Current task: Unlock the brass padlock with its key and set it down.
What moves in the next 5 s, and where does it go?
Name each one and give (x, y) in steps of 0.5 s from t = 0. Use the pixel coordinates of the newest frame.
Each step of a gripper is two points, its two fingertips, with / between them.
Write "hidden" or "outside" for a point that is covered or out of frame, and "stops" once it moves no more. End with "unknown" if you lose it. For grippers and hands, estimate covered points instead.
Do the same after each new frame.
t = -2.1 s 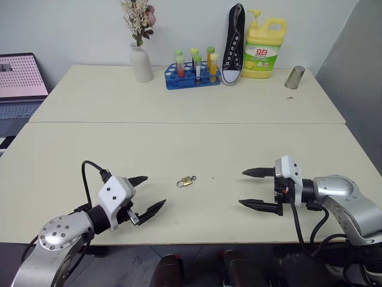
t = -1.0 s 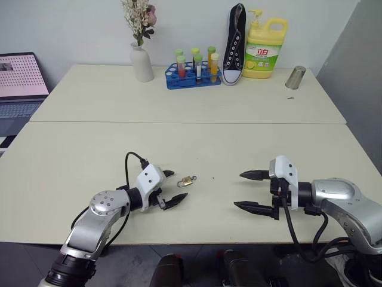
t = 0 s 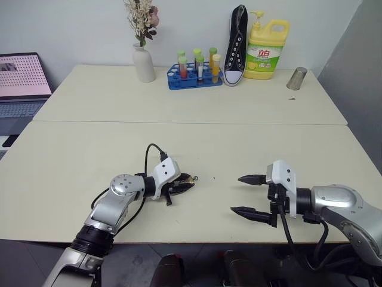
brass padlock: (187, 181) (201, 180) (216, 176) (214, 172) (213, 172) (213, 173) (213, 175) stops
small padlock key: (195, 178) (210, 179) (227, 177) (225, 172) (224, 172) (224, 173) (224, 175) stops
left gripper: (191, 176)/(195, 184) (207, 175)/(208, 184) (225, 171)/(222, 180) (223, 166)/(220, 175) (221, 165)/(219, 175) (221, 167)/(219, 176) (222, 169)/(219, 178) stops
right gripper: (238, 179)/(230, 208) (241, 171)/(232, 196) (239, 164)/(230, 187) (229, 168)/(222, 186) (224, 172)/(221, 179) (223, 172)/(221, 178) (222, 173)/(221, 178) (221, 174)/(220, 176) (221, 174)/(221, 175) (220, 174)/(220, 176) (222, 175)/(221, 182)

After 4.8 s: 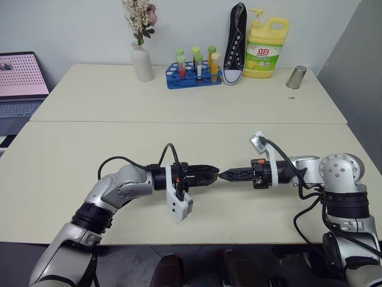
brass padlock: (211, 176) (211, 175) (211, 175) (211, 175) (210, 174) (211, 173) (216, 169) (215, 171) stops
left gripper: (220, 170)/(217, 179) (221, 170)/(218, 179) (220, 169)/(217, 179) (220, 169)/(217, 179) (221, 168)/(218, 181) (219, 163)/(216, 182) (202, 154)/(203, 158) (209, 161)/(209, 164) (212, 166)/(211, 168) (213, 176)/(213, 178) (215, 173)/(214, 175)
right gripper: (218, 175)/(218, 176) (227, 176)/(224, 191) (218, 172)/(216, 183) (212, 171)/(211, 176) (211, 172)/(211, 177) (212, 171)/(212, 176) (218, 167)/(217, 171) (216, 170)/(216, 174) stops

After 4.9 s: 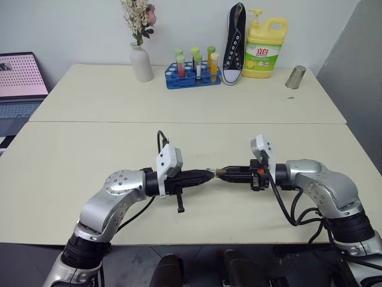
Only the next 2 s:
brass padlock: (215, 172) (216, 172) (217, 175) (215, 181) (217, 180)
left gripper: (215, 173)/(214, 176) (213, 170)/(212, 172) (193, 175)/(193, 185) (195, 167)/(198, 200) (184, 165)/(192, 194)
right gripper: (216, 171)/(215, 176) (216, 171)/(215, 176) (218, 175)/(217, 179) (217, 181)/(216, 185) (232, 168)/(226, 184)

